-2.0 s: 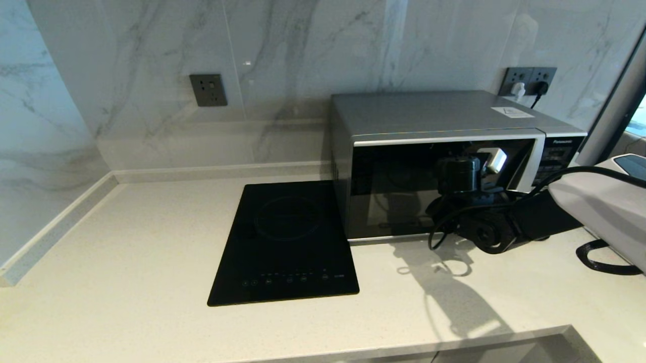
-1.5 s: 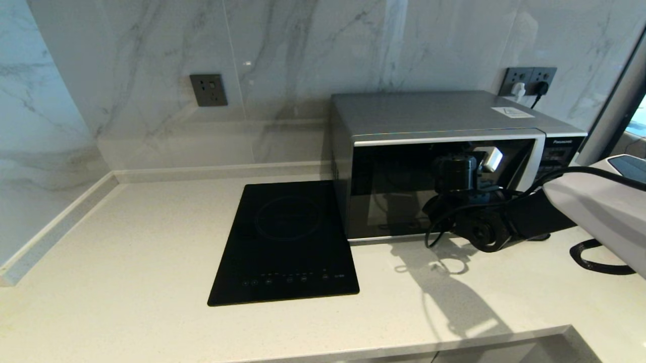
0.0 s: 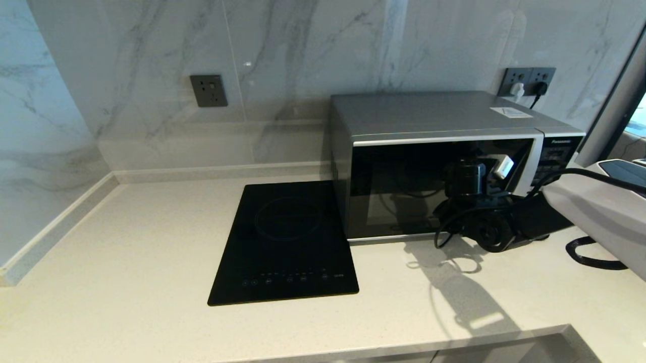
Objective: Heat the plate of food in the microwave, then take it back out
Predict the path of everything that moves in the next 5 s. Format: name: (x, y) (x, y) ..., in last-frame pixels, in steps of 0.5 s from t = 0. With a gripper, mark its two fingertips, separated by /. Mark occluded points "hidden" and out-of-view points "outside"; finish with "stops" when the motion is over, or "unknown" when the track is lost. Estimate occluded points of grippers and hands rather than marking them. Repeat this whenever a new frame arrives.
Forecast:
robot's right gripper: (518, 196)/(549, 203) (523, 196)/(547, 201) (525, 196)/(549, 201) (525, 198)/(550, 202) (529, 198)/(554, 203) (533, 198)/(558, 203) (527, 197)/(545, 200) (519, 196)/(521, 196) (520, 180)/(522, 180) (570, 103)/(572, 103) (645, 40)/outside

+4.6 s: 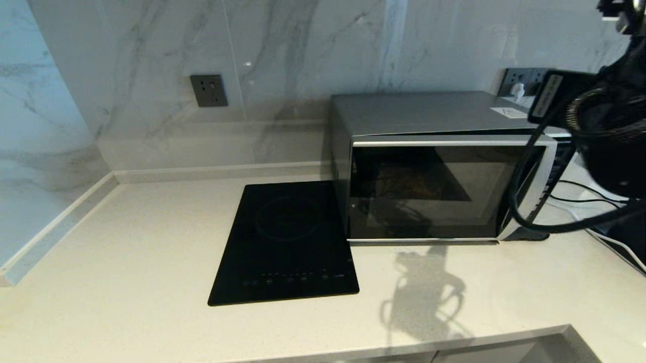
microwave door: (446, 193) (446, 193) (446, 193) (446, 193) (446, 193) (446, 193) (446, 193) (449, 195) (457, 204) (465, 215) (470, 225)
robot's right gripper: (589, 92)/(591, 92) outside (595, 66)/(597, 66) (555, 90)/(556, 91) (549, 105)/(551, 105) (533, 119)/(534, 120) (530, 128)/(531, 128) (534, 136)/(535, 137) (536, 152)/(537, 152) (541, 159)/(543, 159) (554, 171)/(556, 171)

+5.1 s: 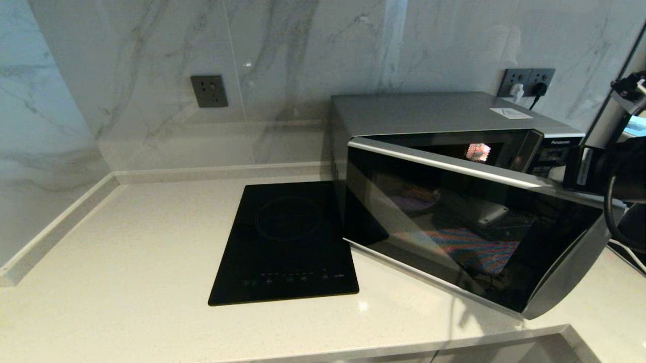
microwave door: (471, 228) (472, 238) (455, 252) (436, 266) (415, 273) (393, 276) (371, 278) (364, 279) (368, 279) stops
robot's right gripper: (556, 175)/(558, 176) (550, 191)/(551, 191) (535, 208)/(536, 208) (516, 223)/(517, 223) (484, 245)/(486, 245) (433, 259)/(435, 258) (407, 269)/(408, 268) (388, 275)/(390, 274) (397, 284)/(399, 284) (446, 232)/(448, 232) (524, 223)/(525, 223)

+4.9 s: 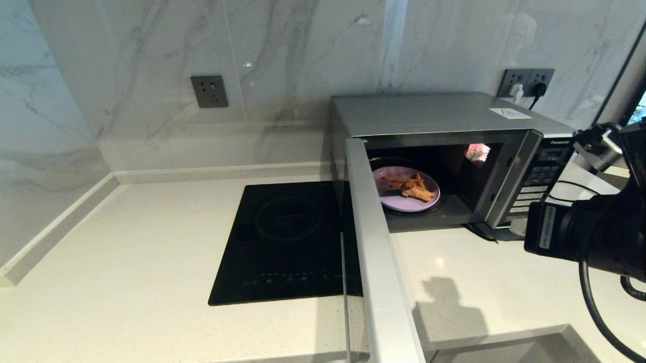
robot's right gripper: (518, 222)/(520, 222) (489, 219)/(515, 232) (443, 199)/(477, 221) (426, 191)/(459, 220) (422, 202)/(449, 232) (422, 194)/(449, 222) (420, 200)/(447, 227) (417, 202)/(444, 229) (420, 204)/(447, 231) (429, 208)/(457, 235) (435, 210)/(464, 238)

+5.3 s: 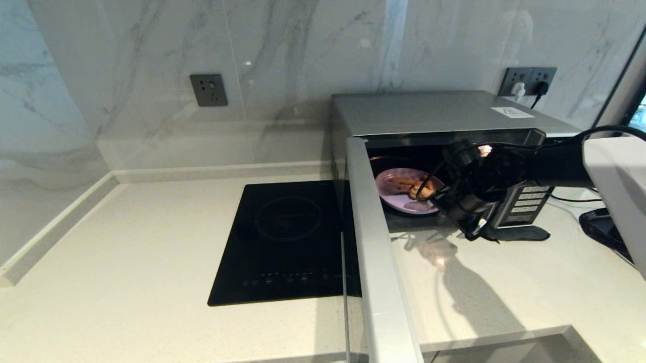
purple plate of chicken and fries: (412, 191) (411, 191) (411, 191) (411, 191) (414, 194) (418, 196) (428, 203) (463, 221) (551, 233) (628, 245) (625, 257)
robot's right gripper: (435, 205)/(464, 234) (431, 202)/(460, 228) (431, 203)/(459, 229) (439, 208)/(450, 217) (446, 209)/(447, 210) (455, 208)/(456, 209) (467, 213)/(468, 214) (509, 236)/(511, 238) (615, 254)/(617, 256) outside outside

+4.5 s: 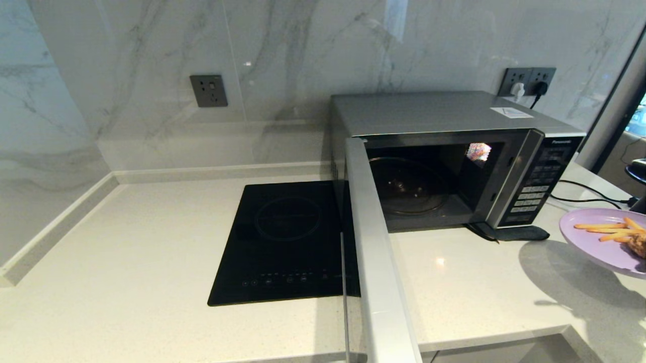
purple plate of chicken and fries: (628, 244) (625, 256) (622, 269) (620, 277) (617, 277) stops
robot's right gripper: outside outside outside outside outside outside outside outside (570, 137)/(571, 137) (544, 74)/(544, 76) (430, 128)/(431, 129)

